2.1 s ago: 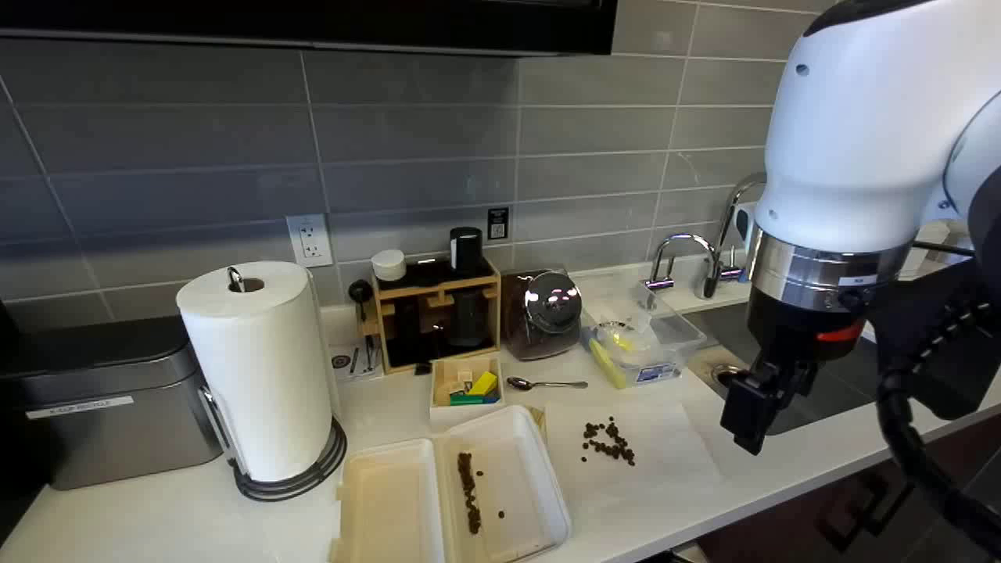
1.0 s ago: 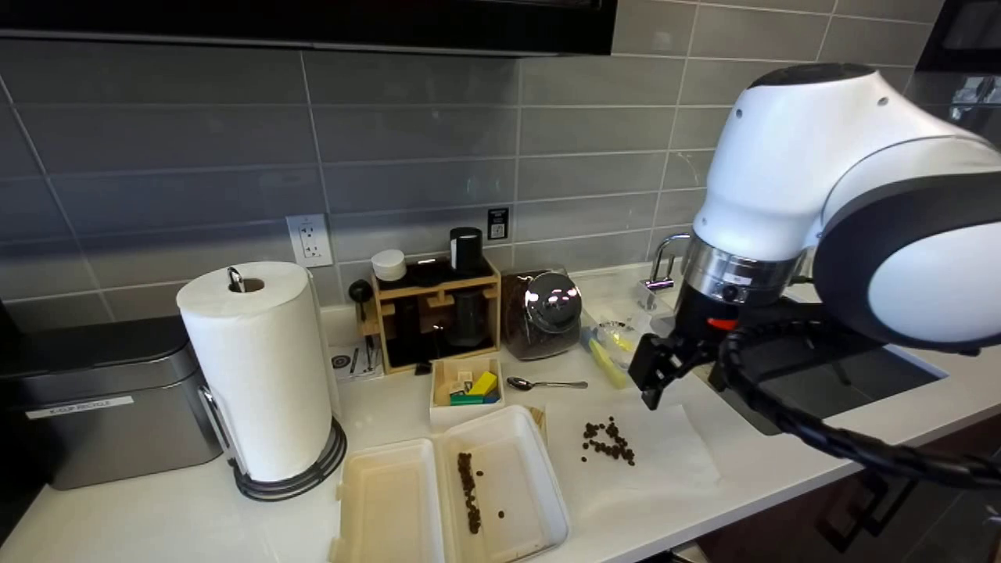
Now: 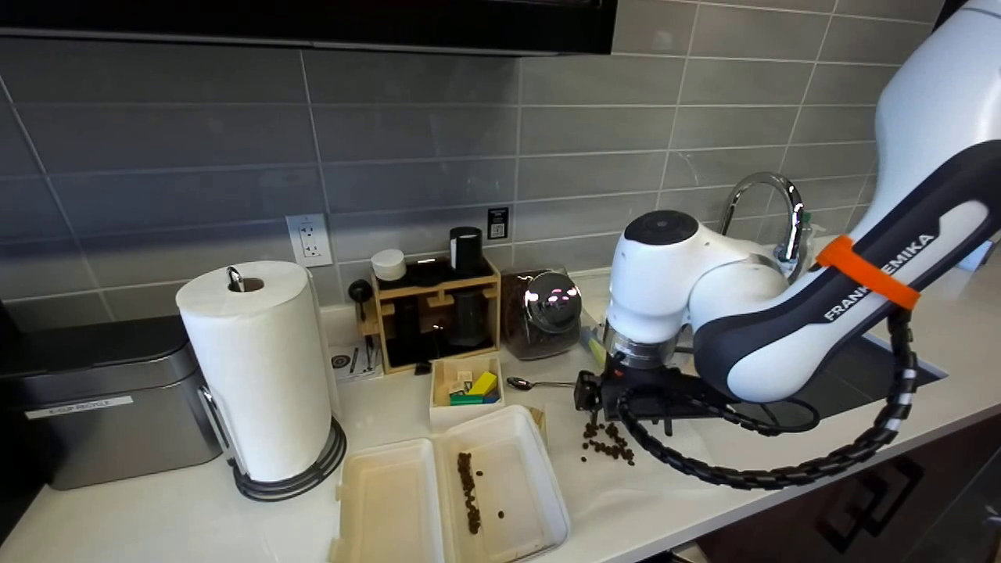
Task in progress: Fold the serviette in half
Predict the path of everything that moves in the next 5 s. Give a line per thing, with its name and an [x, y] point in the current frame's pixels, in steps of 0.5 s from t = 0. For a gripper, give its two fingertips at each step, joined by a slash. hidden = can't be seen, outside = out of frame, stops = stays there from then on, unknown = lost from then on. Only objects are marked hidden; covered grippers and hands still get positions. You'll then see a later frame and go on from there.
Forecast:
gripper: [650, 418]/[595, 421] [642, 423]/[589, 428] [627, 432]/[574, 436] [612, 446]/[562, 449] [607, 448]/[558, 452] [600, 450]/[551, 455] [599, 450]/[551, 456] [593, 445]/[545, 448] [605, 441]/[557, 445] [597, 451]/[548, 458] [589, 453]/[541, 461]

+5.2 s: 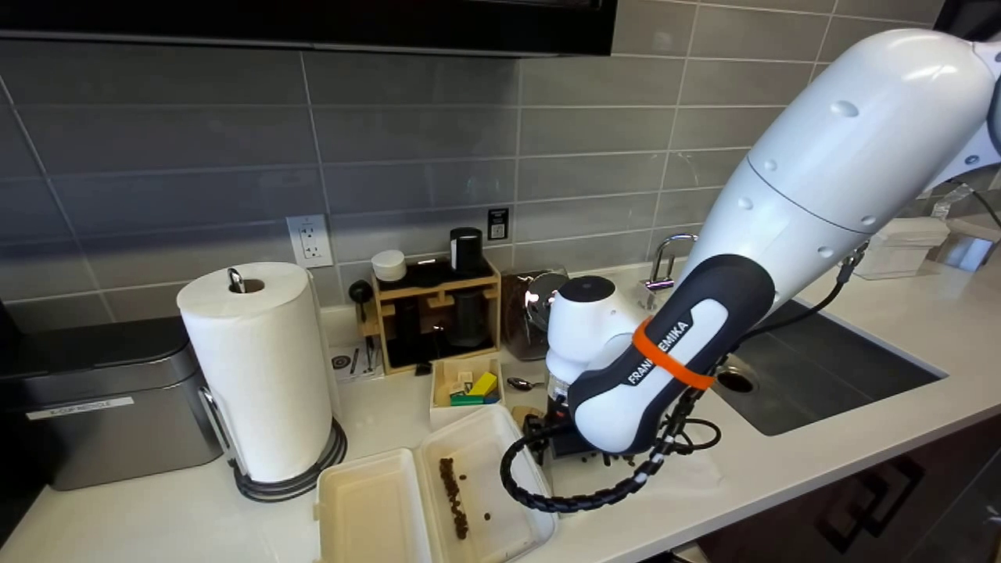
white paper serviette: [632, 452] [632, 452] [633, 452] [639, 452] [645, 452] [653, 452] [657, 450] [660, 450] [664, 449] [669, 447] [673, 447]
pile of coffee beans: [608, 443] [609, 443] [610, 443] [616, 442] [622, 441] [631, 440] [635, 439] stops
gripper: [589, 451]/[541, 460] [593, 448]/[545, 460] [599, 444]/[551, 455] [610, 437]/[562, 446] [614, 440]/[565, 443] [623, 441]/[573, 444] [627, 441]/[578, 448] [631, 444]/[583, 453] [634, 439]/[586, 449] [646, 428]/[599, 439] [648, 434]/[600, 438]

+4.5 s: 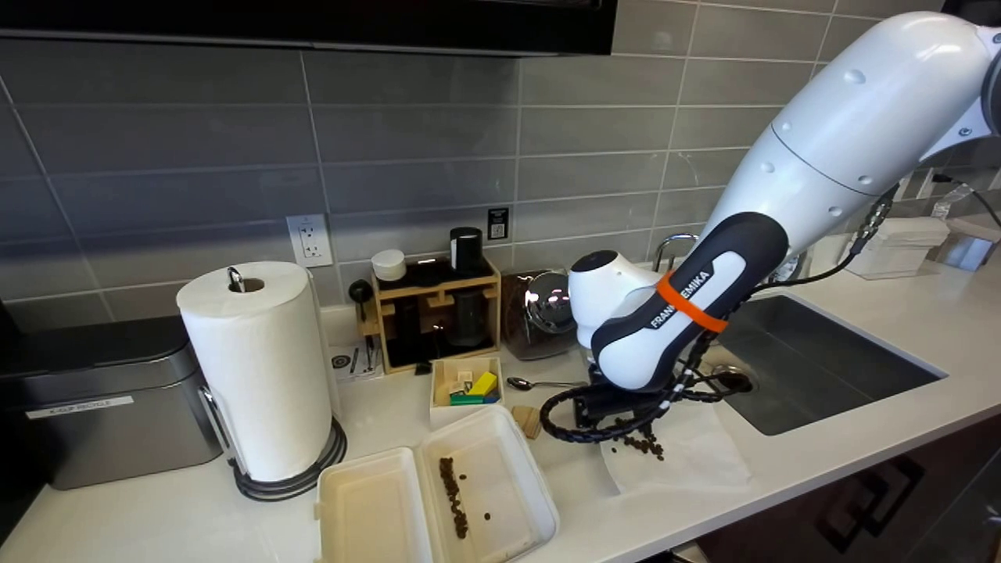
gripper: [646, 428]/[599, 439] [648, 434]/[600, 438] [655, 432]/[607, 433] [668, 431]/[621, 434] [684, 427]/[638, 431] [693, 421]/[648, 426] [692, 421]/[648, 426] [693, 417]/[650, 421] [684, 426]/[643, 432] [677, 430]/[637, 440] [670, 426]/[627, 439]

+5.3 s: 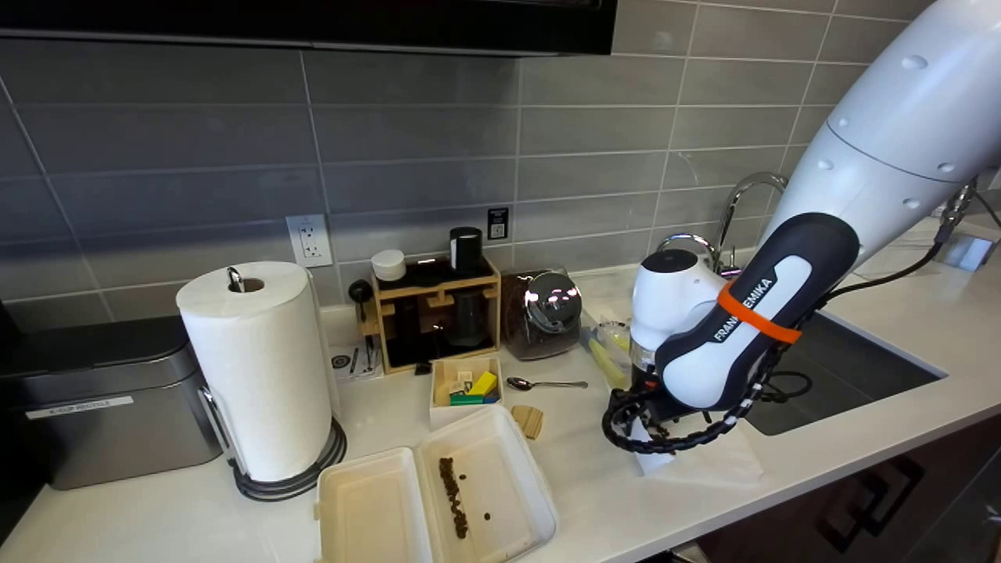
gripper: [671, 419]/[628, 433] [675, 414]/[629, 422] [685, 409]/[639, 409] [704, 421]/[657, 417] [714, 420]/[669, 414] [726, 419]/[683, 415] [732, 425]/[690, 422] [736, 427]/[694, 427] [737, 426]/[695, 430] [741, 425]/[696, 429] [729, 423]/[682, 424]

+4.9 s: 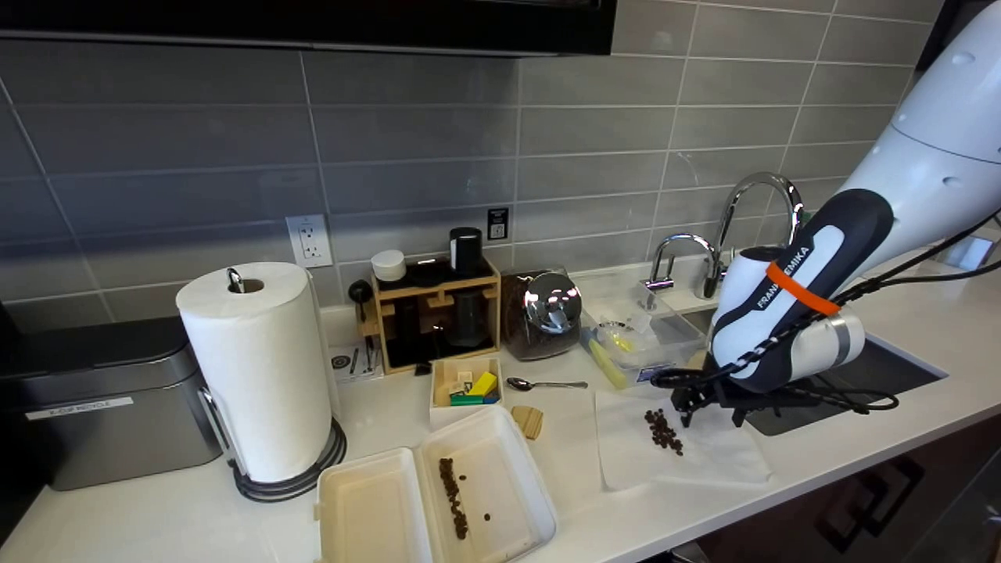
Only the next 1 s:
gripper: [734, 423]/[687, 425] [707, 416]/[656, 417] [706, 397]/[655, 398]

